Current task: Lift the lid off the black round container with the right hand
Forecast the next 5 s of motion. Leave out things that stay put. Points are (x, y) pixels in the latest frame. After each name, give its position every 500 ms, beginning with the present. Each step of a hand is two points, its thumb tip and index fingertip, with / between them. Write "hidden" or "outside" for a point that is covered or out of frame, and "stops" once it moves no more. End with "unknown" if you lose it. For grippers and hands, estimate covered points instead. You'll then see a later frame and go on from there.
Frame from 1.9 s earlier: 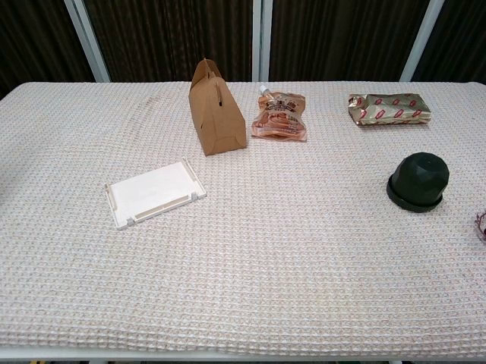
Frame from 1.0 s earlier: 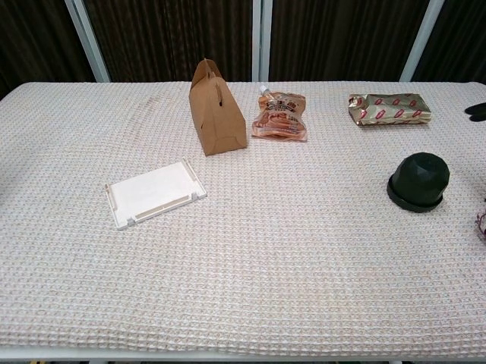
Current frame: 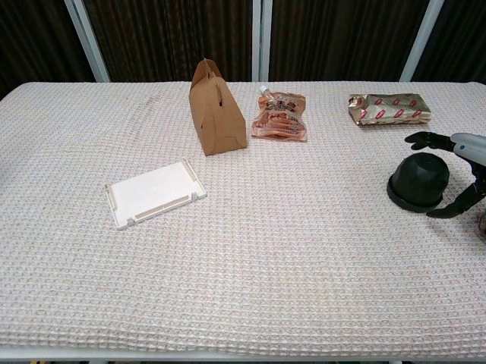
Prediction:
black dome-shaped lid: (420, 179) (420, 179) (420, 179) (420, 179) (423, 175) (430, 153) (454, 69) (457, 67) hidden (416, 133) (416, 120)
black round container base: (415, 192) (415, 192) (415, 192) (415, 192) (417, 187) (423, 166) (446, 84) (448, 82) (474, 20) (427, 110) (409, 134)
right robot hand: (427, 214)/(405, 140) (422, 213)/(402, 142) (419, 212)/(400, 142) (417, 209)/(398, 142) (420, 205)/(403, 137) (425, 184)/(412, 128) (447, 107)/(445, 42) (452, 106)/(451, 37) outside (414, 166)/(393, 115) (415, 152)/(393, 101)

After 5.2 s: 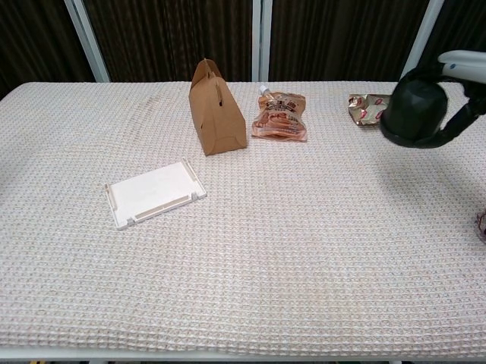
black dome-shaped lid: (415, 111) (350, 139) (336, 156) (325, 153) (405, 121) (403, 160) (394, 180) (398, 185) (398, 185) (393, 171) (444, 145)
black round container base: (410, 126) (346, 153) (332, 170) (322, 167) (401, 136) (399, 172) (392, 193) (393, 197) (393, 197) (389, 194) (389, 194)
right robot hand: (415, 143)/(393, 92) (352, 172)/(328, 120) (340, 189)/(315, 134) (330, 188)/(302, 131) (408, 156)/(380, 102) (405, 192)/(379, 143) (401, 210)/(368, 147) (403, 209)/(368, 137) (402, 205)/(369, 133) (398, 190)/(367, 123) (446, 164)/(423, 95)

